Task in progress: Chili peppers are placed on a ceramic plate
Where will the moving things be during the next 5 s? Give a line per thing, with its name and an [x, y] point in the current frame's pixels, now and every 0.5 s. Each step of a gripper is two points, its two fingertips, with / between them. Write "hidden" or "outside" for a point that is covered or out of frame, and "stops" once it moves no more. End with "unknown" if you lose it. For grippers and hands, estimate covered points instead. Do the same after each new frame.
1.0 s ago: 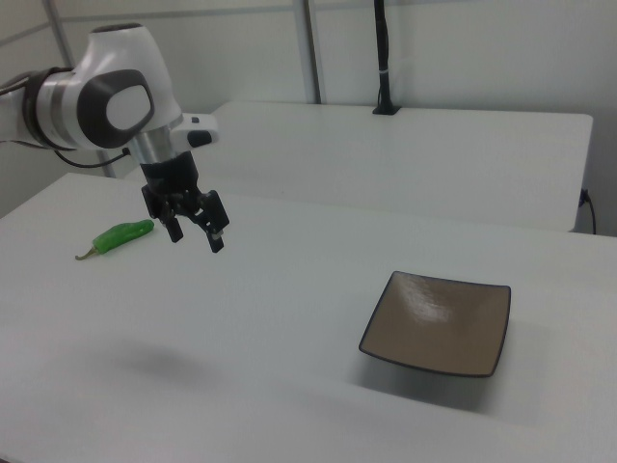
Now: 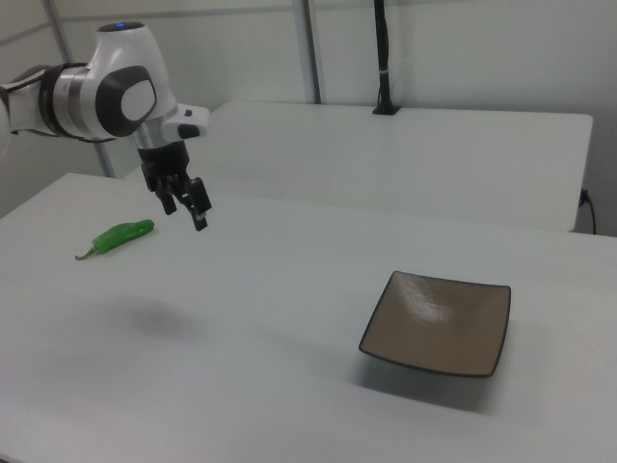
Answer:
green chili pepper: [120, 236] [120, 236] [119, 236] [118, 235] [118, 234] [137, 233] [162, 233] [187, 233] [256, 221] [337, 253] [400, 305]
gripper: [204, 228]/[175, 214] [155, 218]/[136, 195] [128, 221]/[114, 195] [131, 241]/[116, 216] [124, 240]/[114, 226] [125, 232]/[116, 220] [142, 220]/[131, 212] [189, 237]/[173, 233] [273, 223]/[254, 221] [366, 254]/[344, 249] [409, 283]/[382, 271]

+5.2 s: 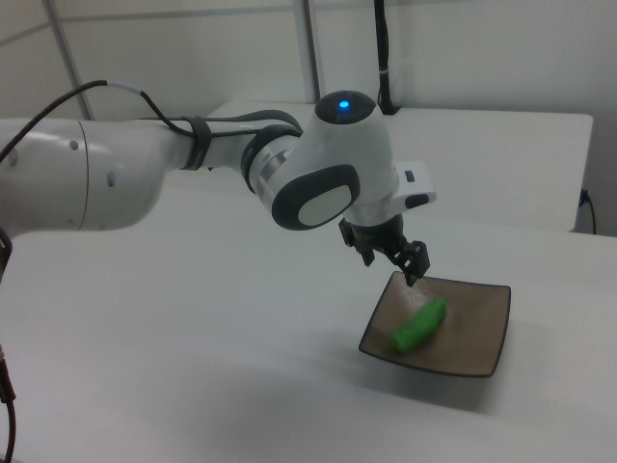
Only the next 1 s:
green chili pepper: [419, 326] [437, 331] [453, 337]
gripper: [413, 283]/[375, 266] [345, 254]/[304, 232] [224, 207]/[182, 198]

